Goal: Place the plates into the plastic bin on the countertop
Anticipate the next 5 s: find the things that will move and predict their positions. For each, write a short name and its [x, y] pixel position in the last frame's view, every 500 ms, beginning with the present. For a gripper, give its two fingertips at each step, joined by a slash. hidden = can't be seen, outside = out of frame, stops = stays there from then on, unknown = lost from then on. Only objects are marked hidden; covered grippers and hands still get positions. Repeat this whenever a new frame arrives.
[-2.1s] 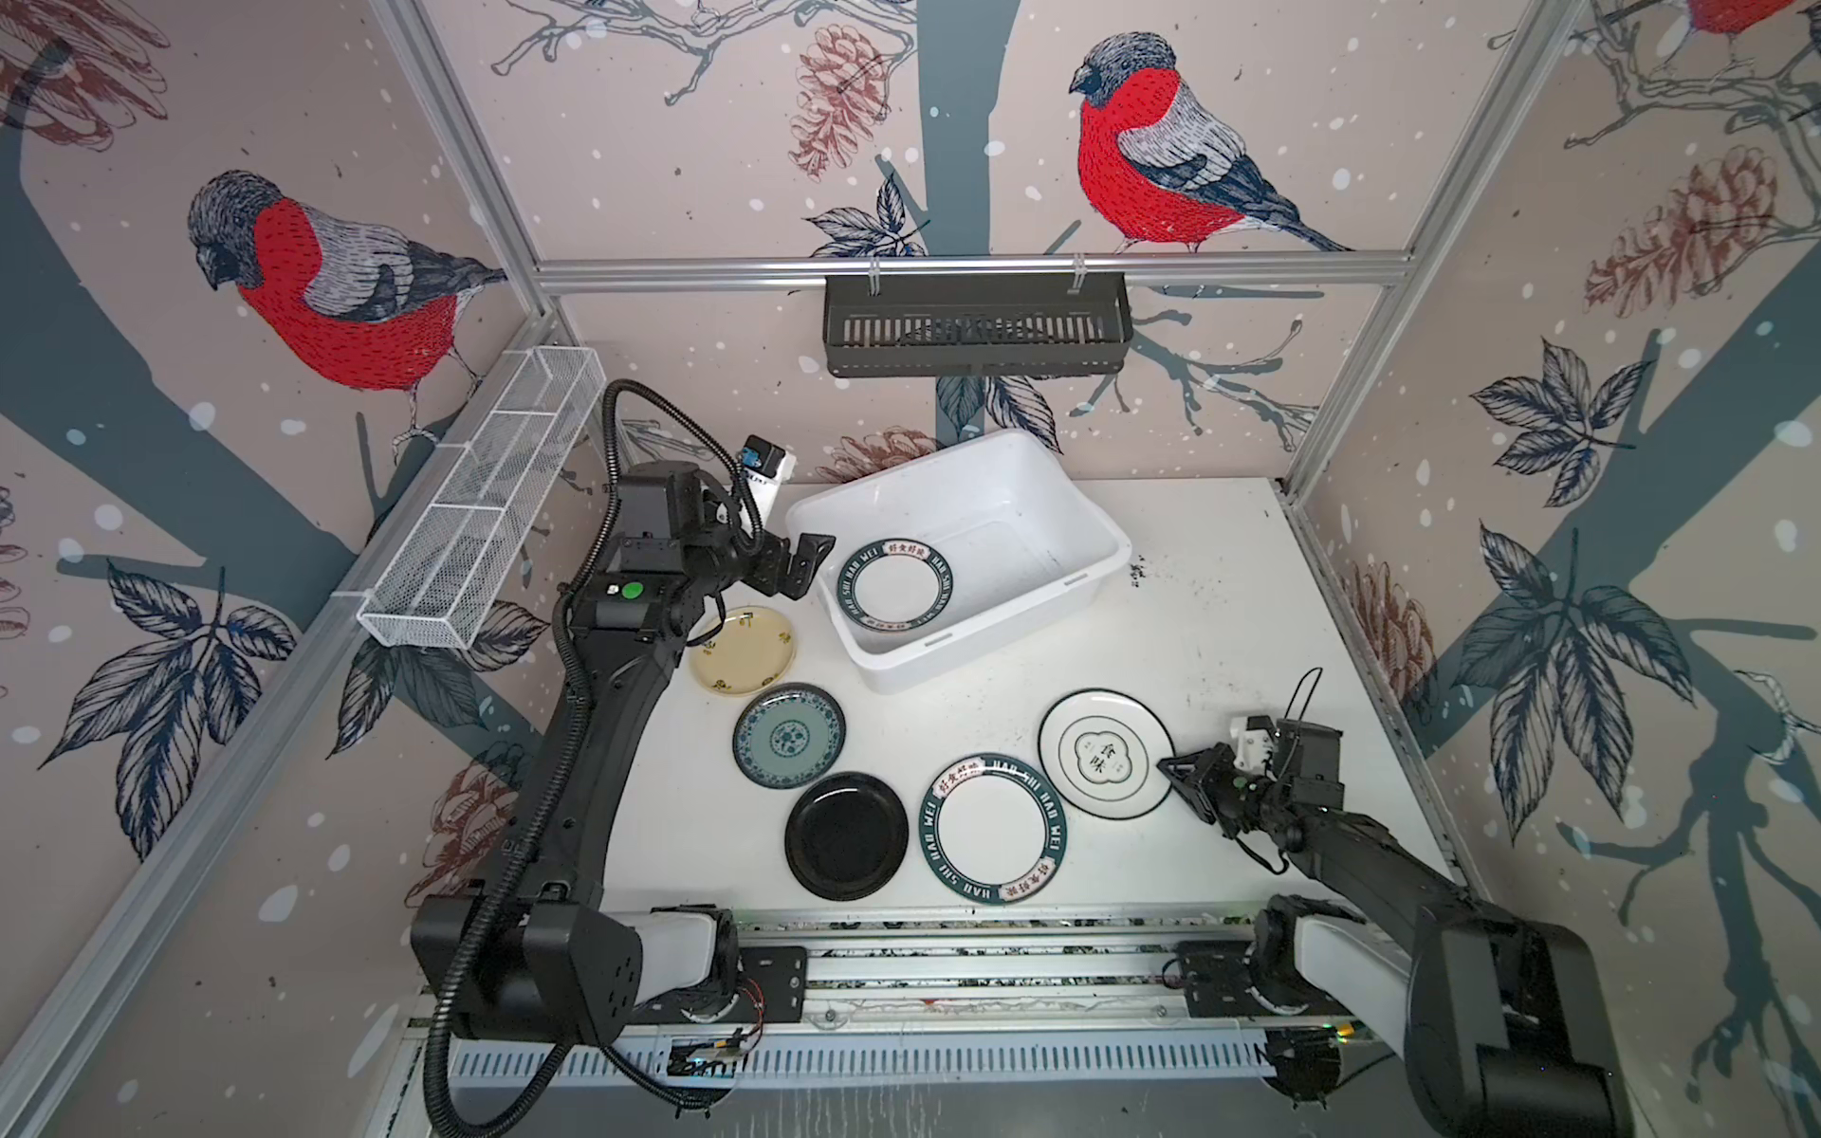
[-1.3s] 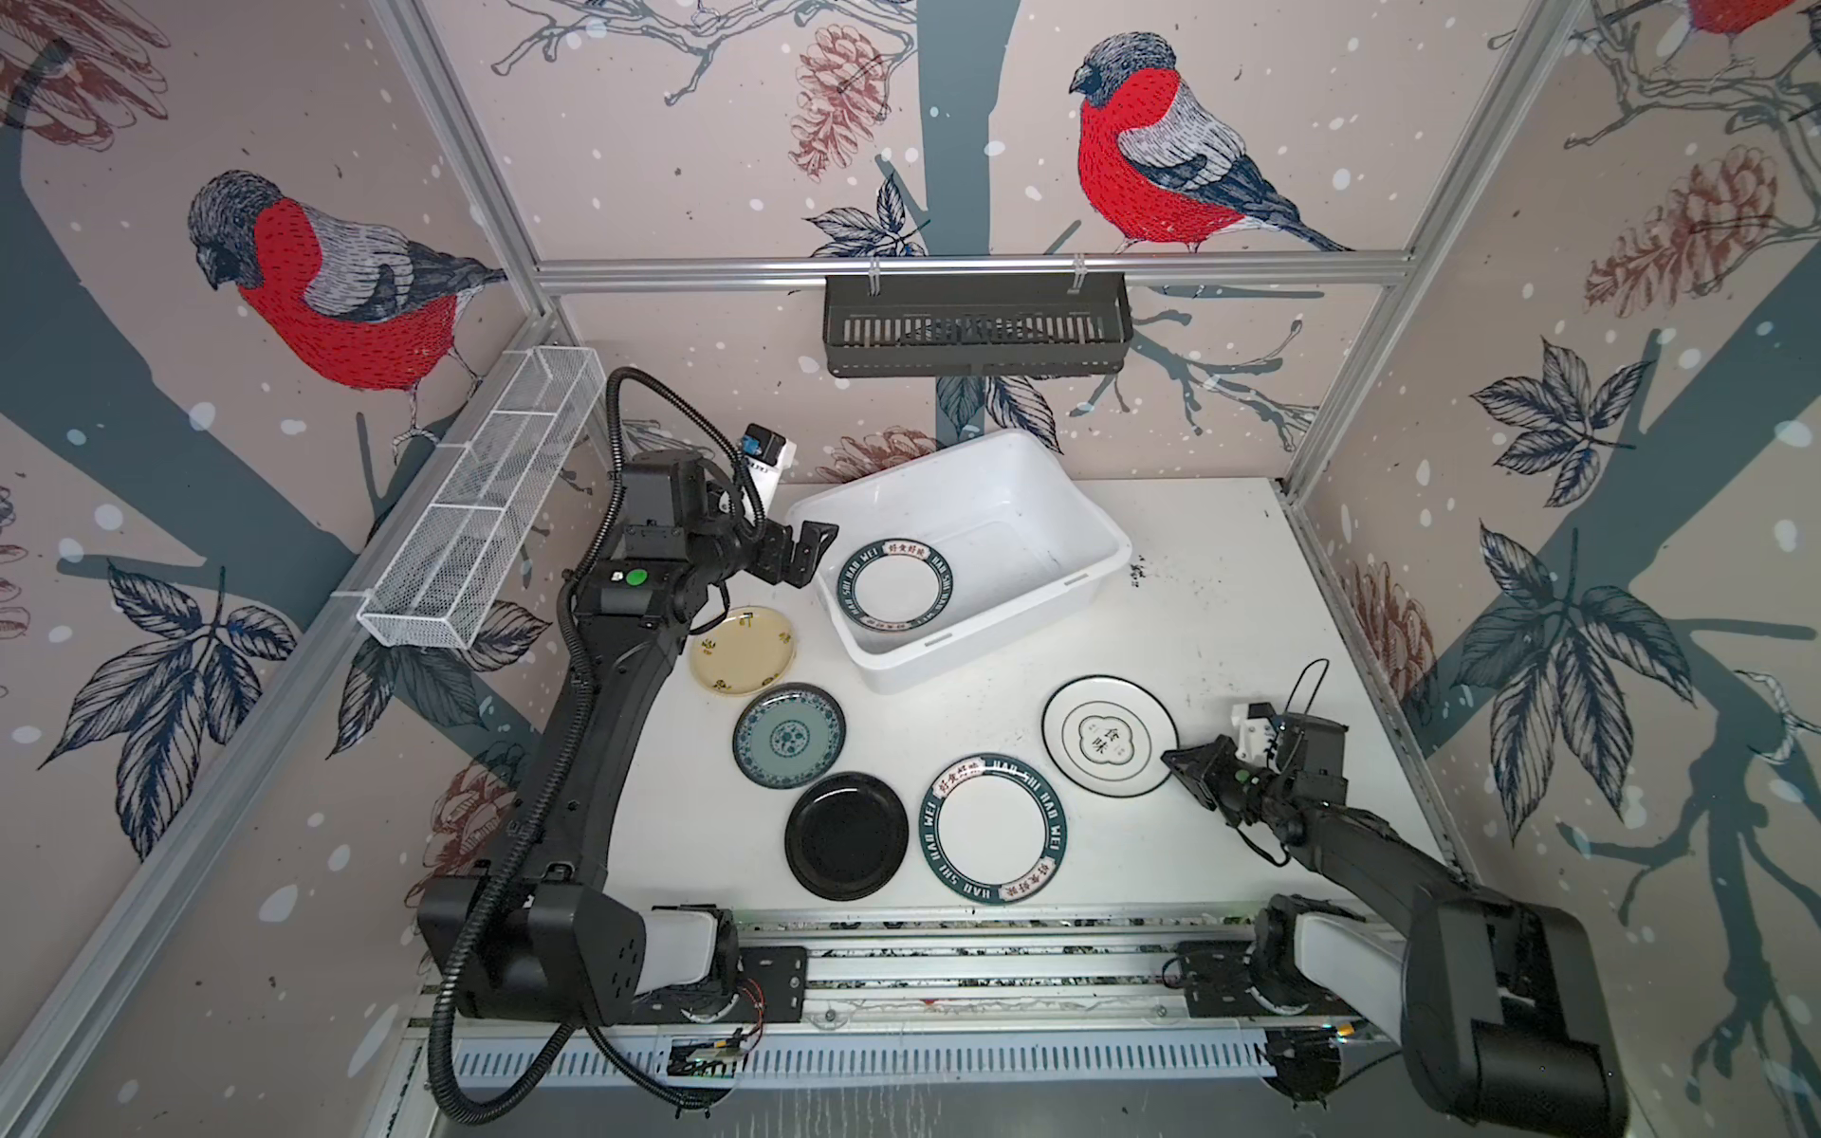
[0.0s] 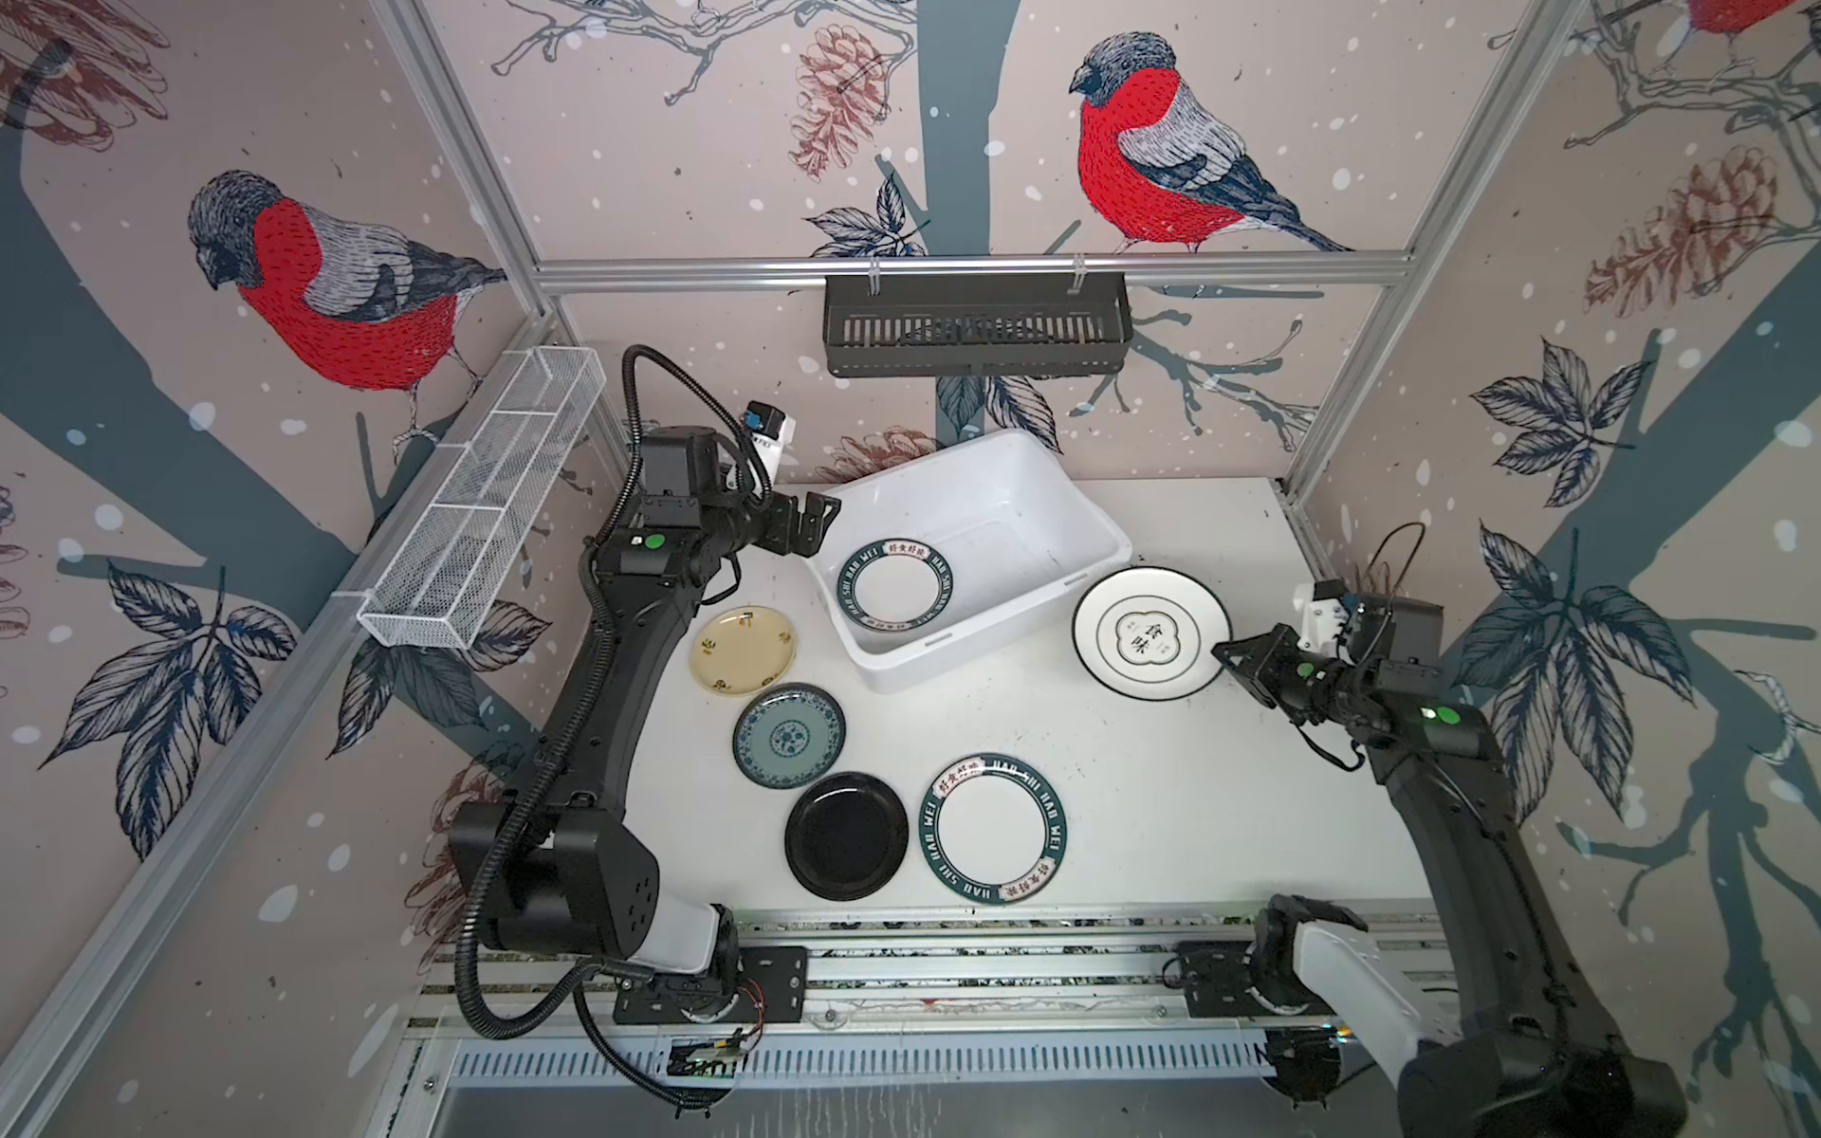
white plate with thin dark rim: [1152, 632] [1051, 570] [953, 513] [913, 531] [910, 556] [910, 564] [910, 569] [910, 570] [909, 573] stops
robot's right gripper: [1213, 646]/[1214, 648] [1128, 555]/[1129, 556] [1009, 502]/[1010, 502] [964, 512]/[966, 513] [959, 537]/[961, 538] [961, 549]/[962, 549] [959, 550]/[961, 550] stops

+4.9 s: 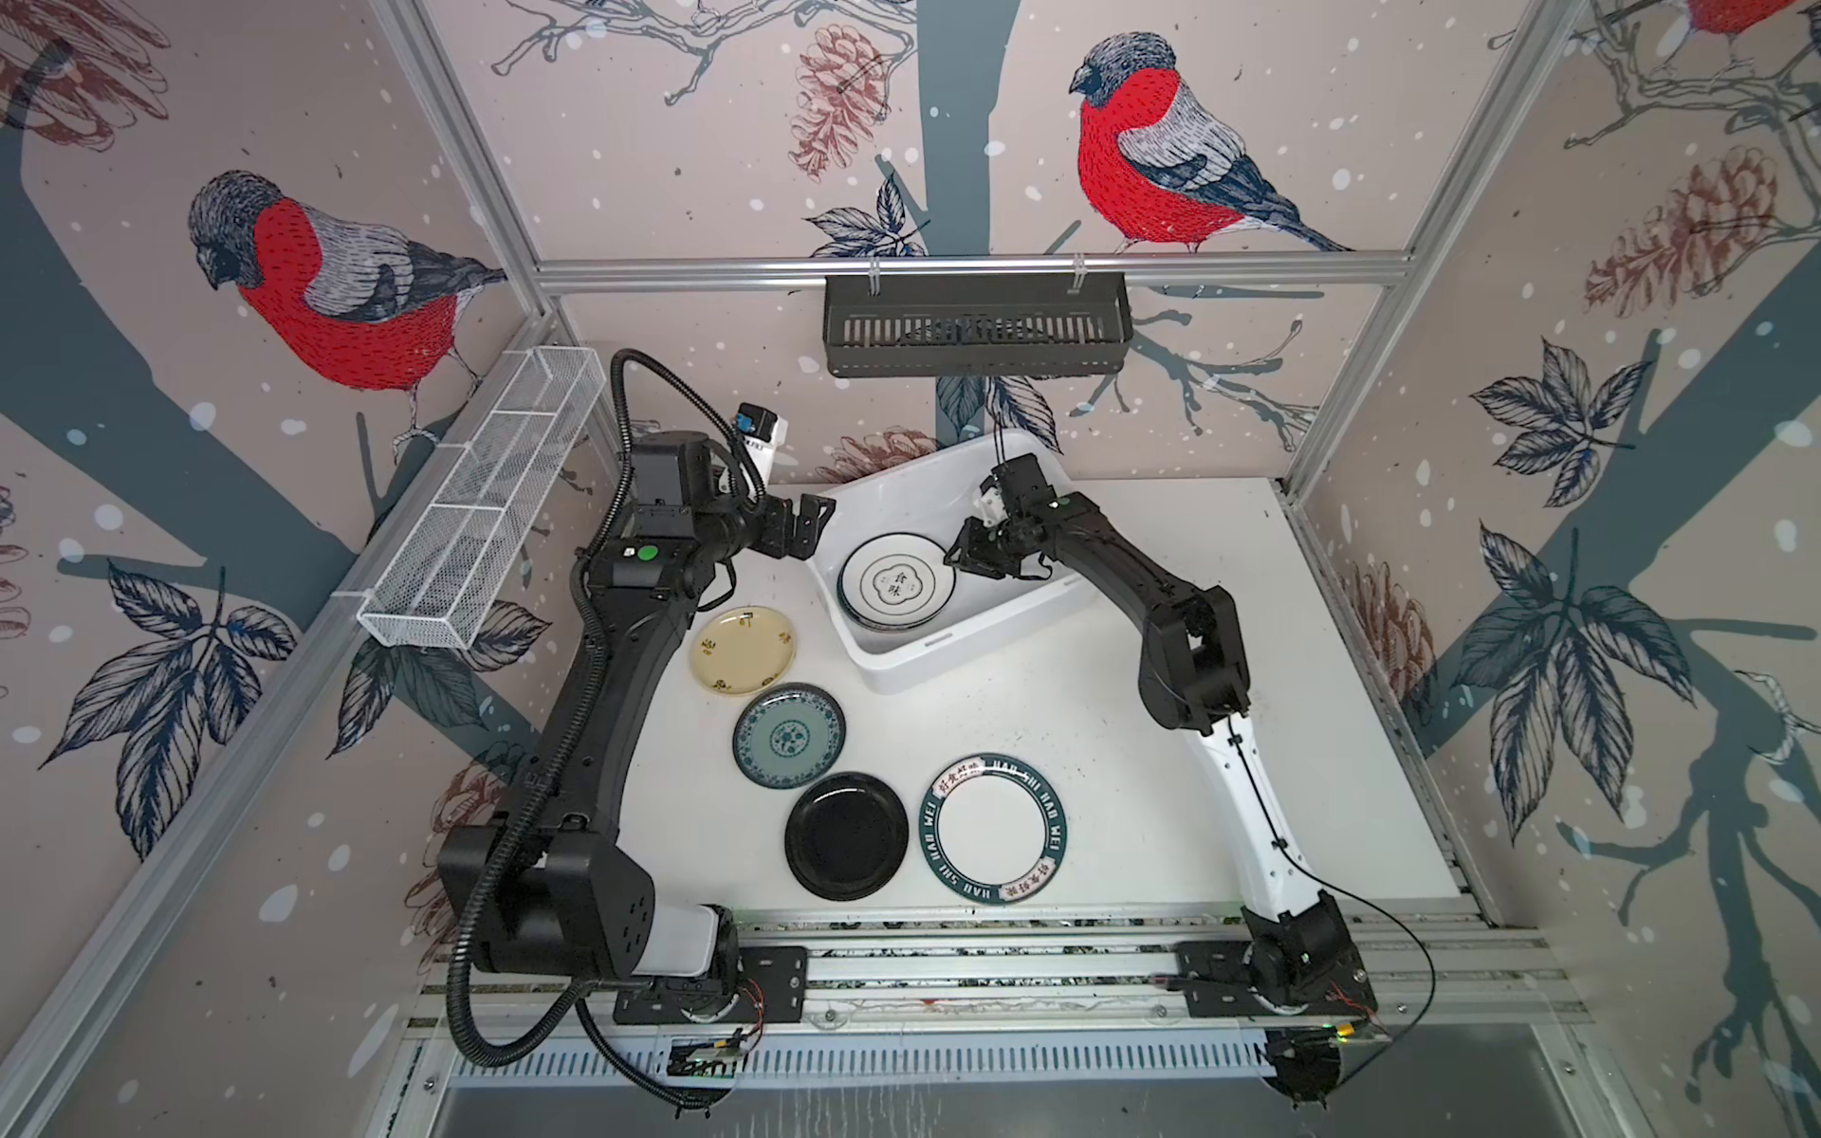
robot's right gripper: [946, 554]/[960, 560] [943, 562]/[957, 568] [945, 556]/[960, 562] [961, 499]/[978, 505] [984, 510]/[1004, 515] [1091, 633]/[1115, 642] [1096, 743]/[1120, 761] [1077, 792]/[1099, 811] [1059, 813]/[1081, 828] [1046, 814]/[1062, 824] [1039, 812]/[1046, 816]

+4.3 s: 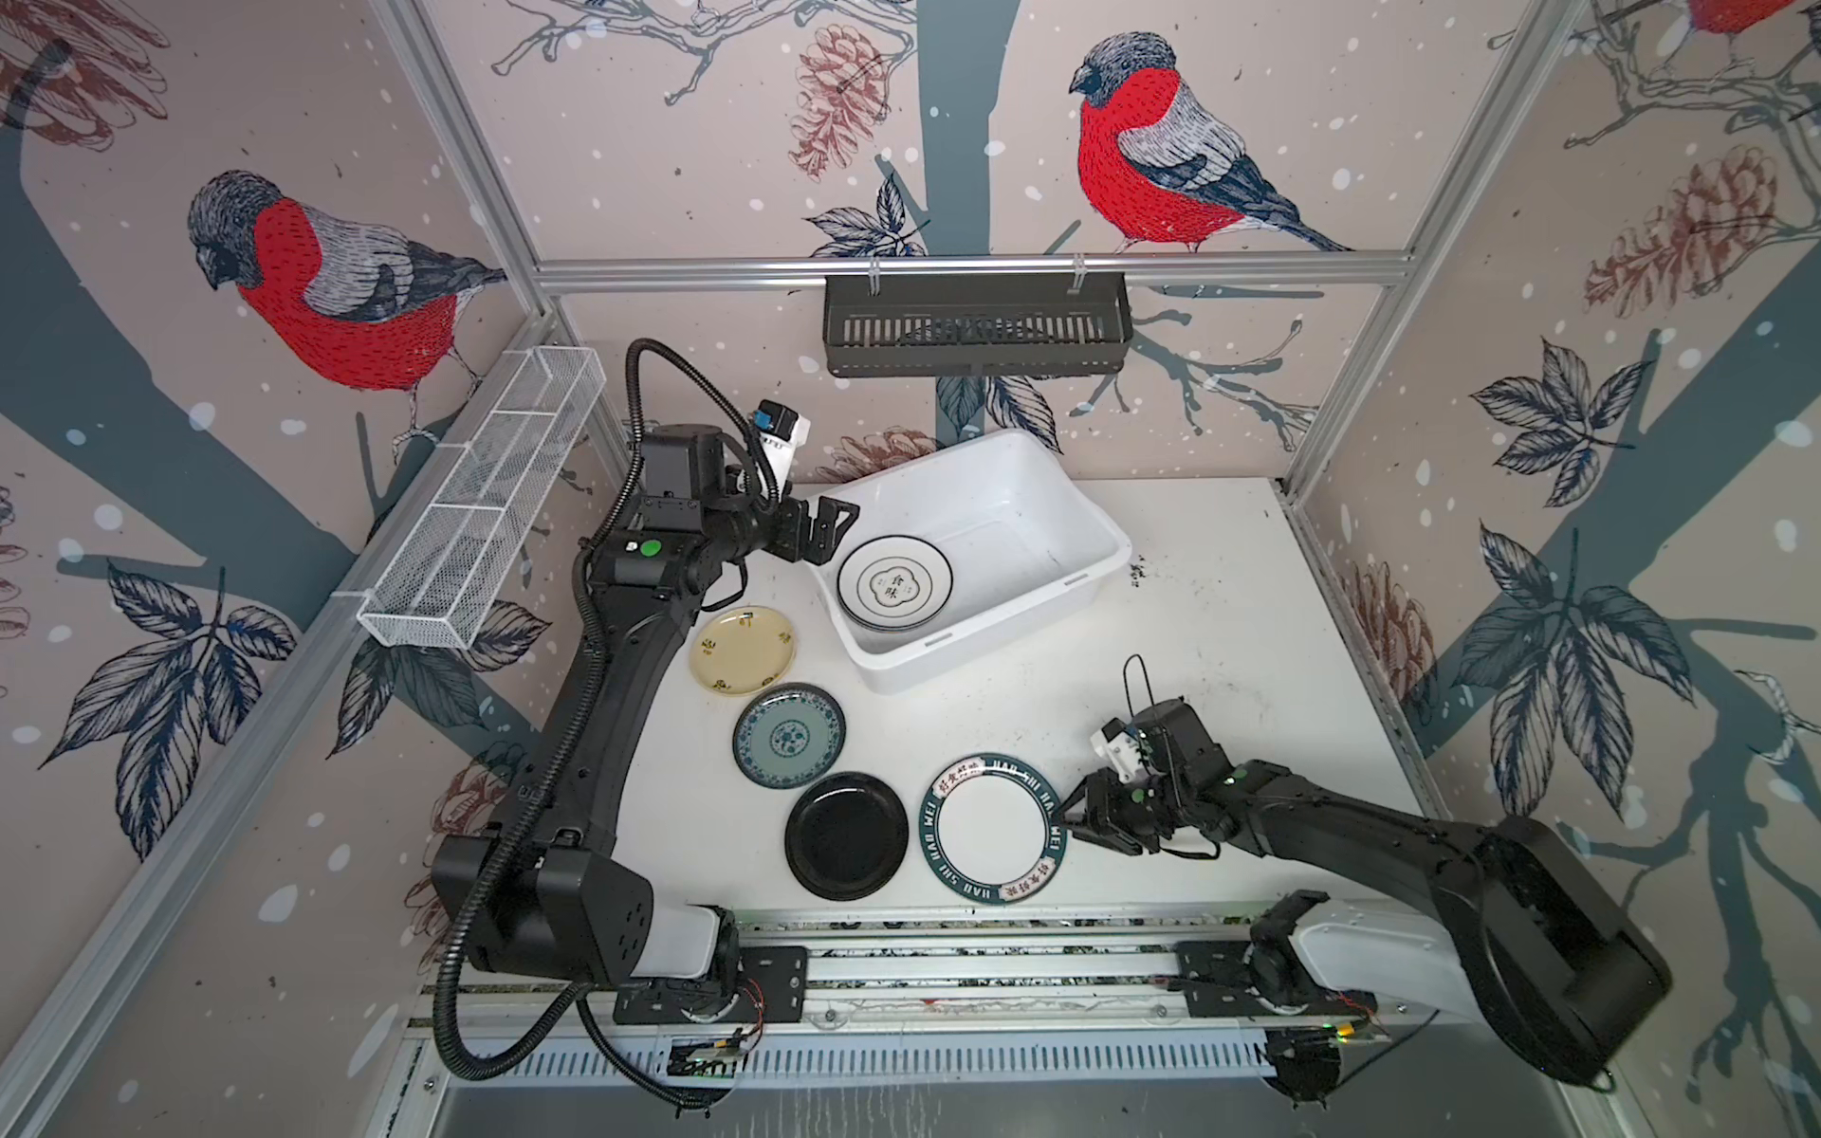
white plate with green lettered rim: [993, 828] [994, 819] [995, 811] [996, 802] [1027, 768] [1036, 754] [1009, 669] [979, 592] [936, 551] [923, 552] [920, 564]
robot's left gripper: [793, 486]/[855, 510] [793, 487]/[855, 510] [792, 491]/[855, 514] [792, 488]/[855, 511] [793, 483]/[856, 506] [794, 473]/[857, 491] [790, 459]/[854, 475] [781, 457]/[848, 474] [774, 458]/[842, 478] stops
robot's right gripper: [1050, 813]/[1069, 826] [1038, 810]/[1050, 818] [1043, 813]/[1045, 814] [1053, 796]/[1055, 797] [1083, 766]/[1085, 767] [1096, 747]/[1097, 748] [1083, 666]/[1085, 667] [1039, 576]/[1041, 577] [991, 533]/[992, 534] [976, 539]/[977, 539] [968, 547]/[969, 548]

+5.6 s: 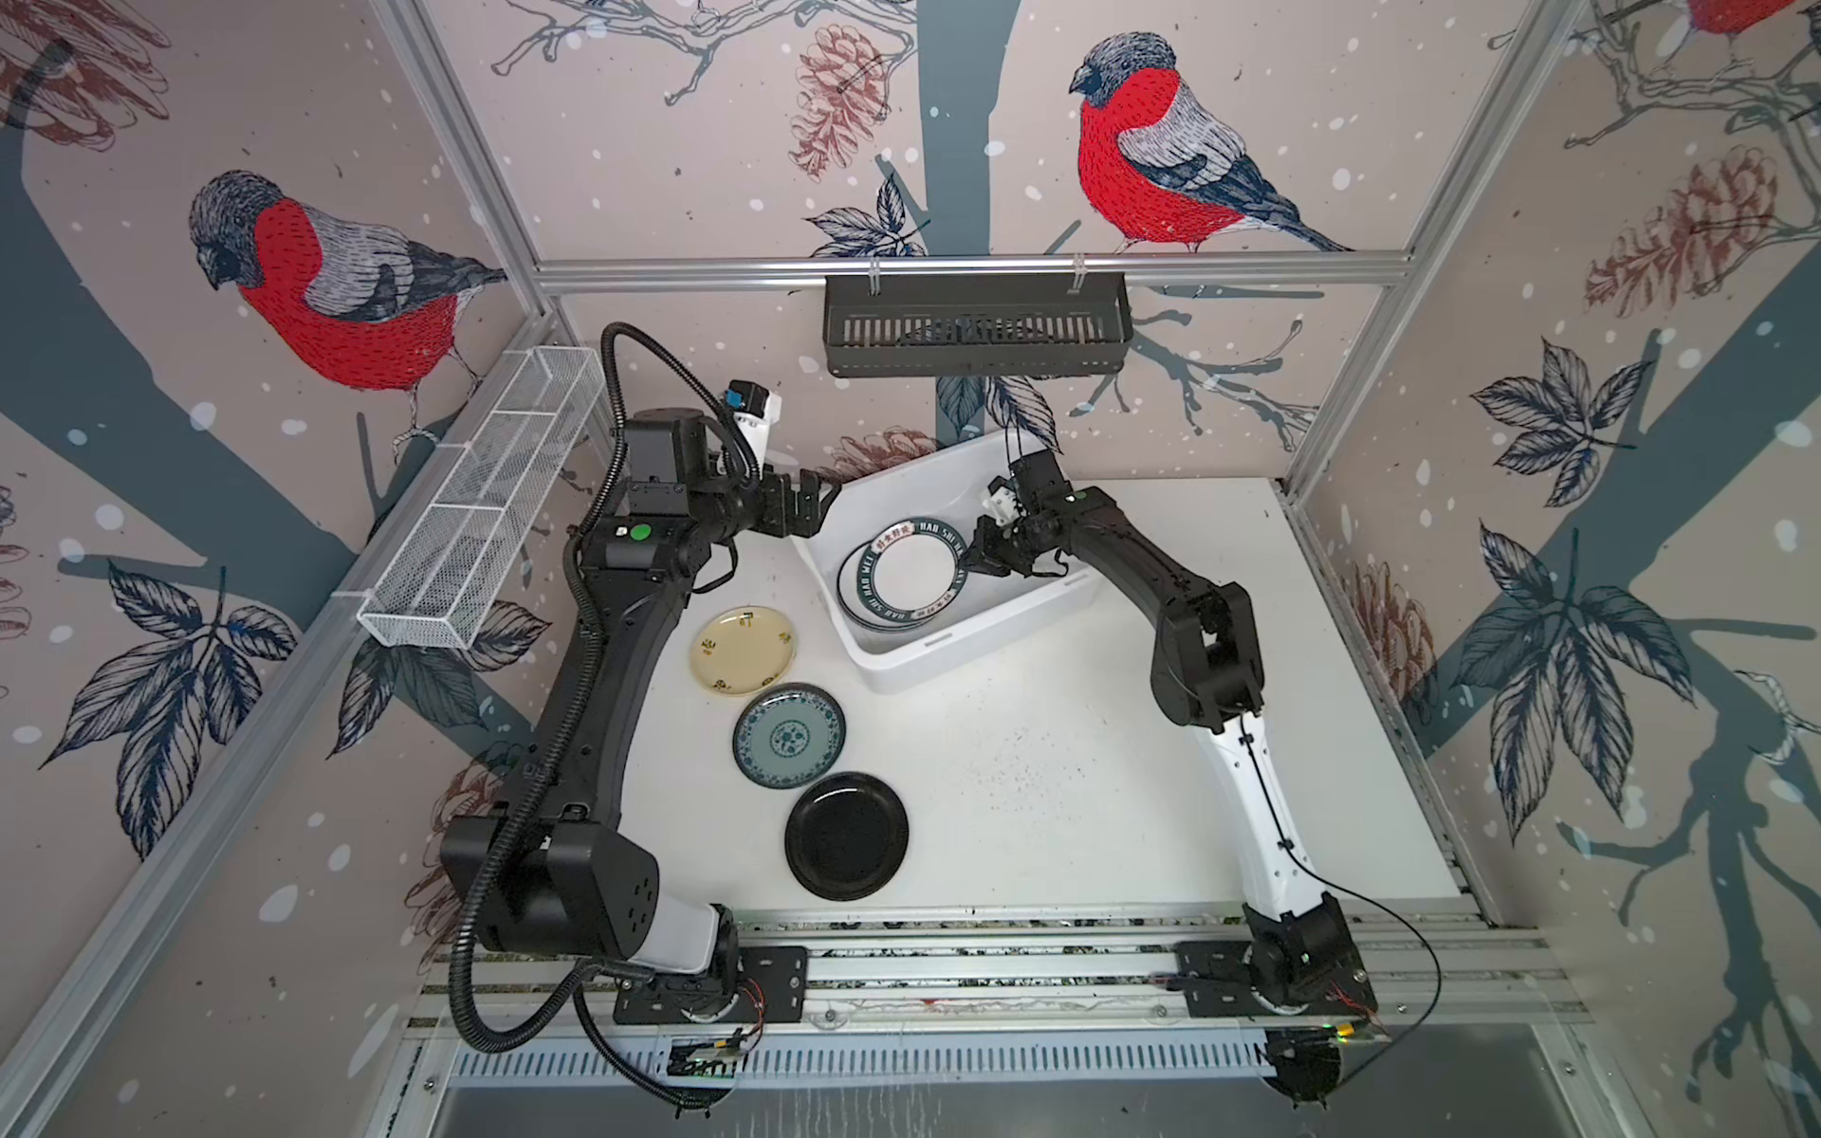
robot's left gripper: [773, 469]/[837, 483] [771, 466]/[836, 479] [772, 474]/[835, 487] [767, 475]/[831, 488] [768, 478]/[831, 491] [749, 462]/[816, 480] [740, 485]/[808, 501] [744, 480]/[809, 494] [749, 515]/[814, 528] [754, 529]/[820, 542] [759, 536]/[824, 550]
robot's right gripper: [960, 559]/[962, 560] [955, 562]/[960, 564] [955, 565]/[965, 569] [955, 561]/[968, 567] [949, 567]/[961, 572] [972, 514]/[985, 519] [985, 468]/[1000, 471] [956, 673]/[974, 671] [954, 821]/[975, 821] [905, 831]/[925, 829] [900, 825]/[916, 825]

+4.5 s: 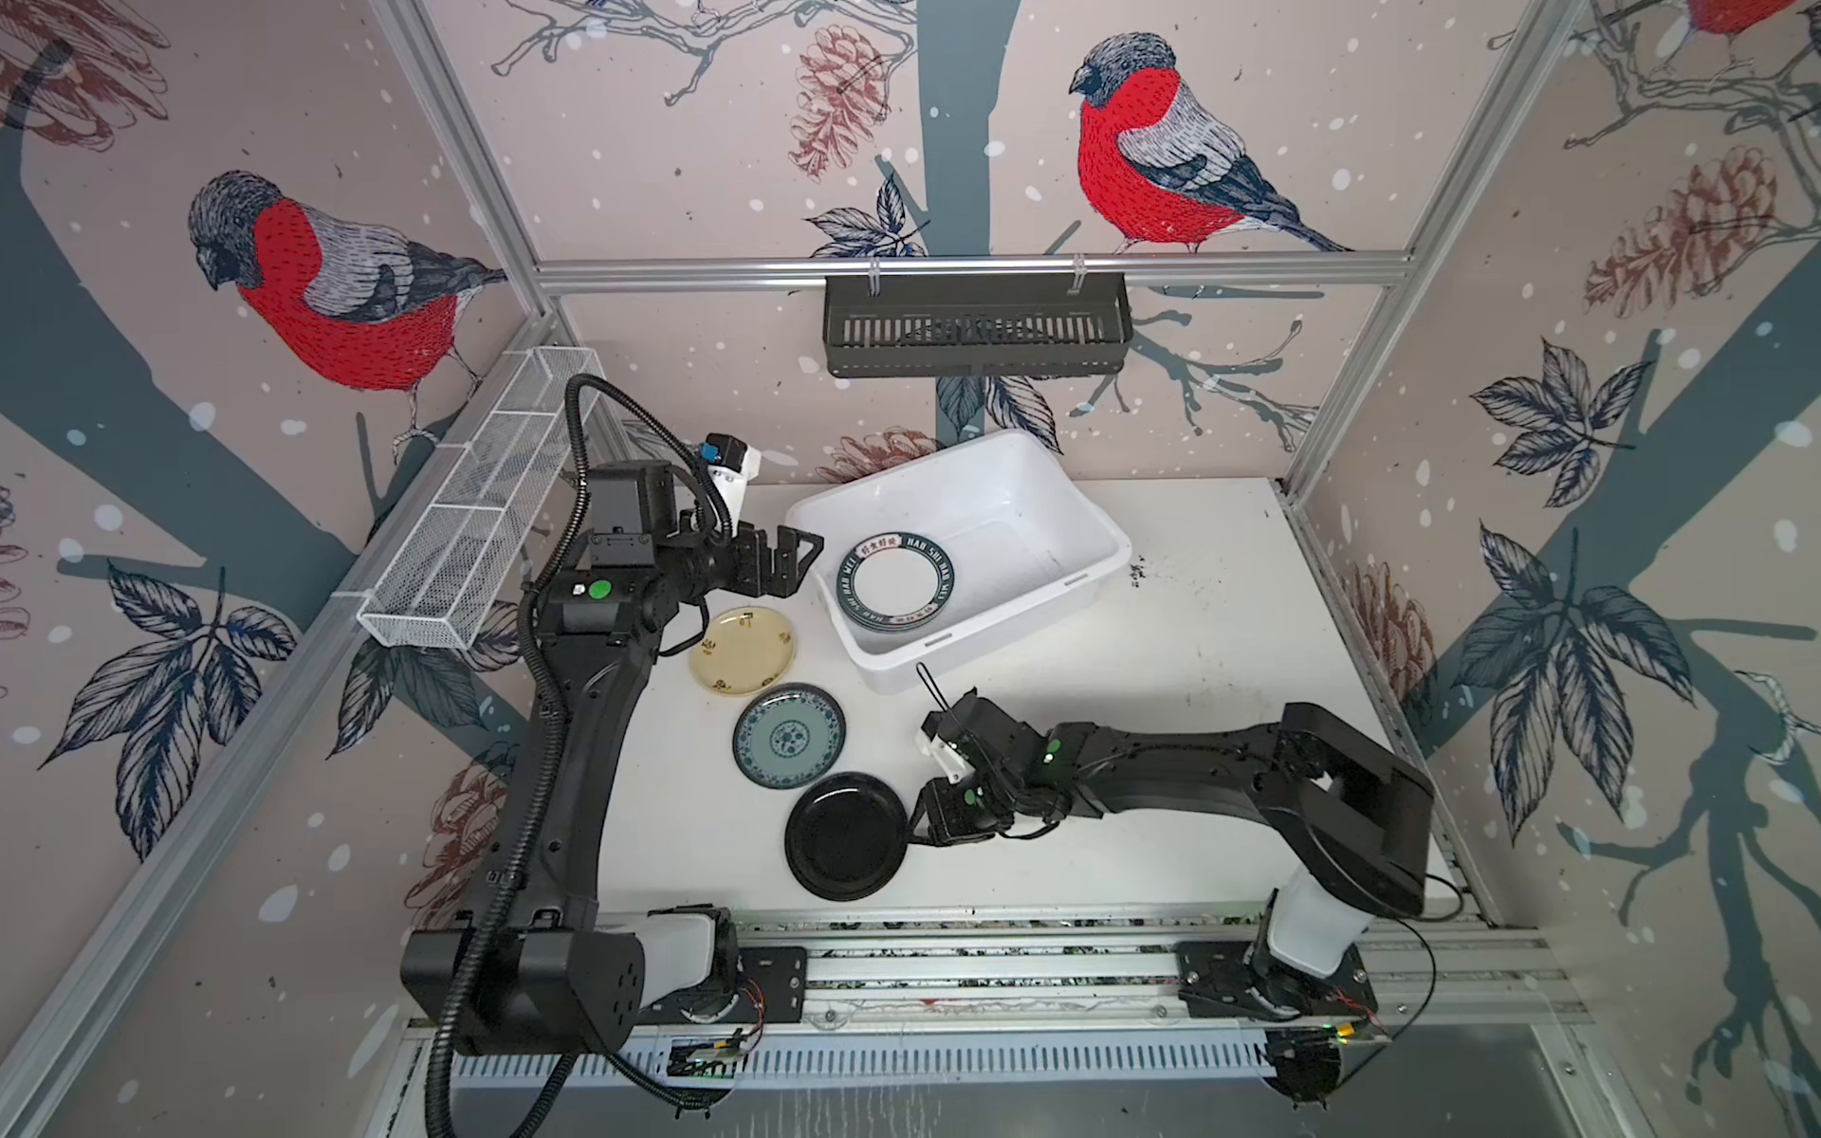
black plate: [845, 834] [845, 834] [845, 834] [845, 834] [848, 833] [865, 829] [893, 825] [930, 771] [945, 673] [952, 604] [953, 583]
robot's left gripper: [754, 529]/[820, 542] [759, 536]/[824, 550] [763, 540]/[828, 553] [764, 545]/[828, 557] [766, 547]/[829, 558] [760, 524]/[825, 537] [744, 480]/[814, 498] [782, 498]/[845, 529] [837, 537]/[878, 553] [880, 563]/[911, 571] [887, 559]/[915, 562]
robot's right gripper: [905, 831]/[925, 829] [900, 825]/[916, 825] [896, 814]/[908, 814] [893, 810]/[901, 811] [896, 809]/[899, 809] [908, 805]/[910, 805] [943, 801]/[945, 801] [983, 751]/[985, 751] [1009, 649]/[1010, 649] [1004, 593]/[1006, 594] [1006, 582]/[1008, 582]

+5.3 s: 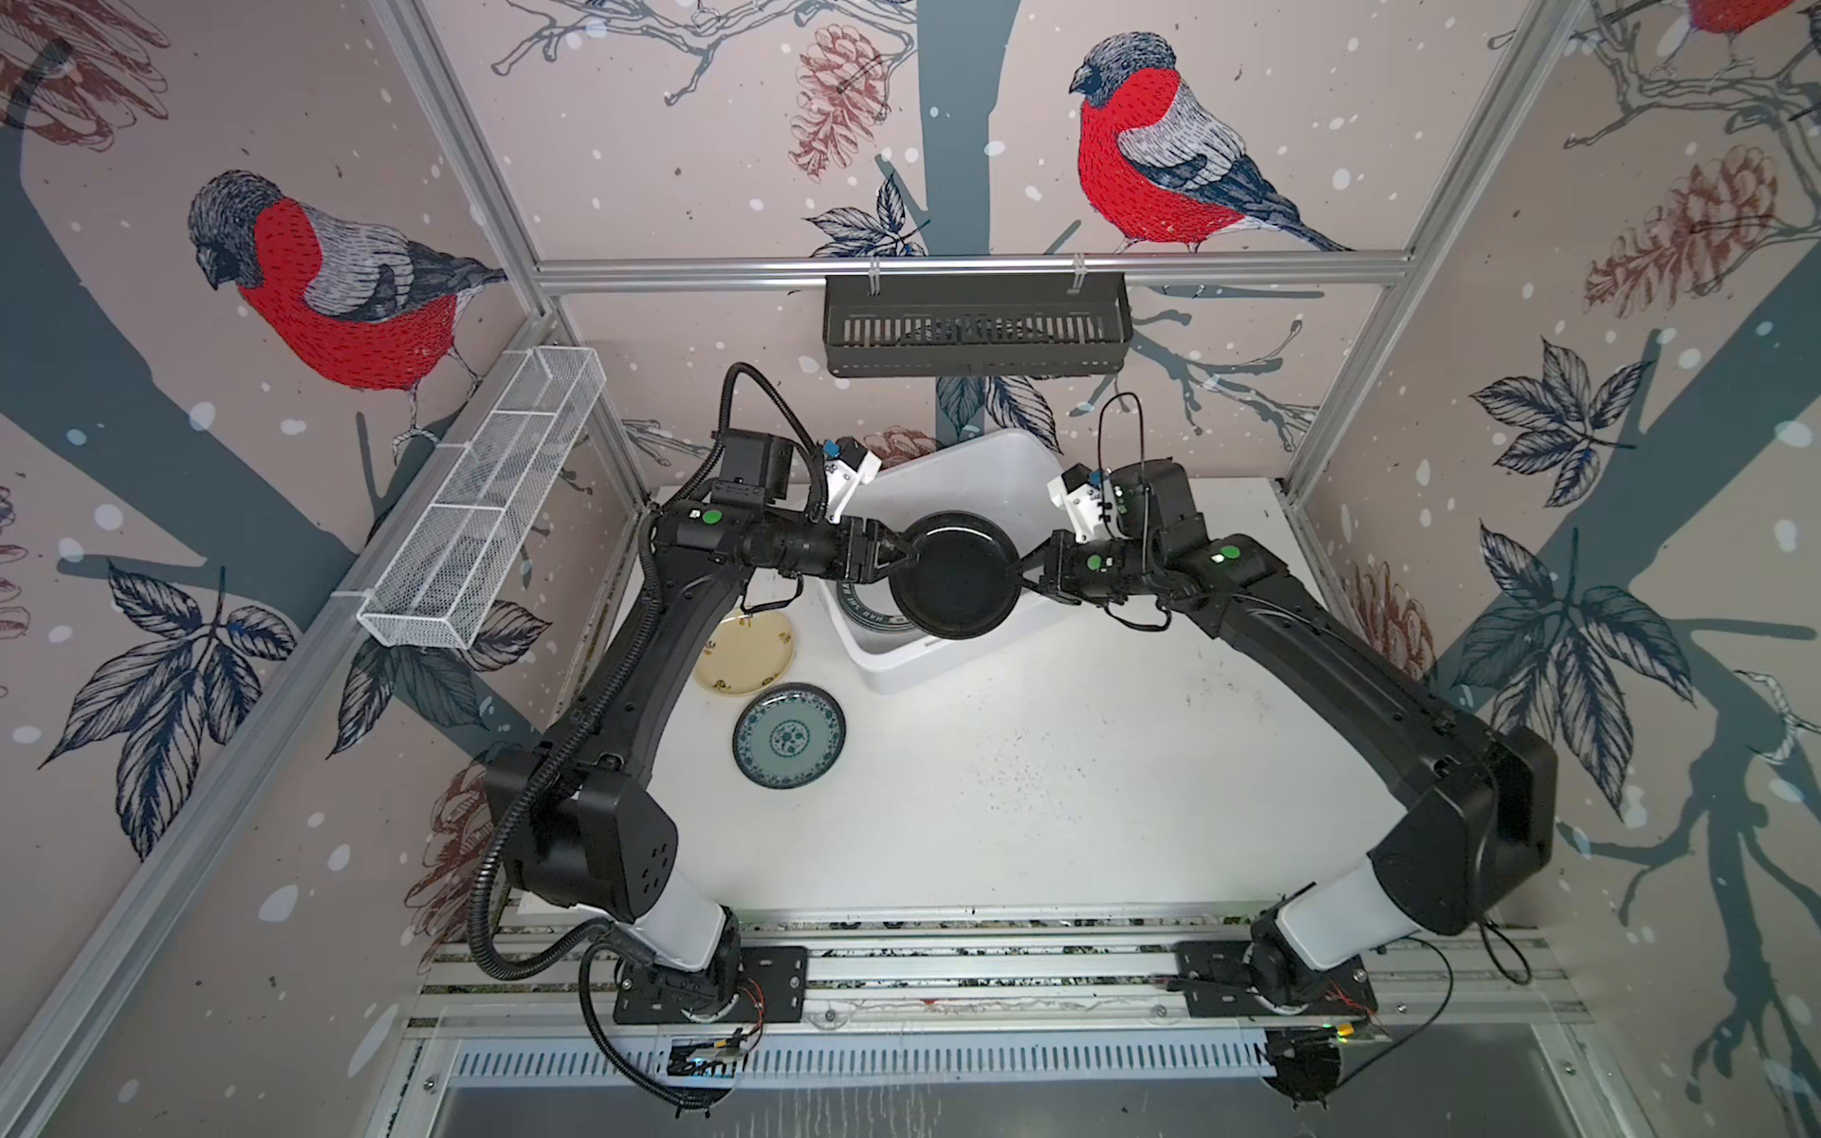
black plate: [956, 575] [950, 560] [945, 546] [945, 542] [945, 525] [953, 489] [983, 504] [1008, 519] [1013, 538] [1019, 552] [1019, 563]
robot's left gripper: [891, 554]/[917, 556] [900, 550]/[914, 551] [900, 540]/[909, 541] [902, 534]/[904, 534] [899, 511]/[902, 511] [913, 478]/[916, 479] [954, 492]/[957, 491] [973, 513]/[975, 513] [978, 532]/[980, 532] [984, 545]/[986, 545] [985, 557]/[988, 557]
robot's right gripper: [1008, 573]/[1009, 573] [998, 556]/[1000, 556] [997, 543]/[999, 543] [999, 542]/[1000, 543] [1005, 529]/[1026, 535] [1097, 529]/[1118, 542] [1146, 569]/[1166, 587] [1151, 590]/[1170, 610] [1139, 594]/[1158, 615] [1135, 599]/[1155, 619] [1134, 608]/[1153, 629]

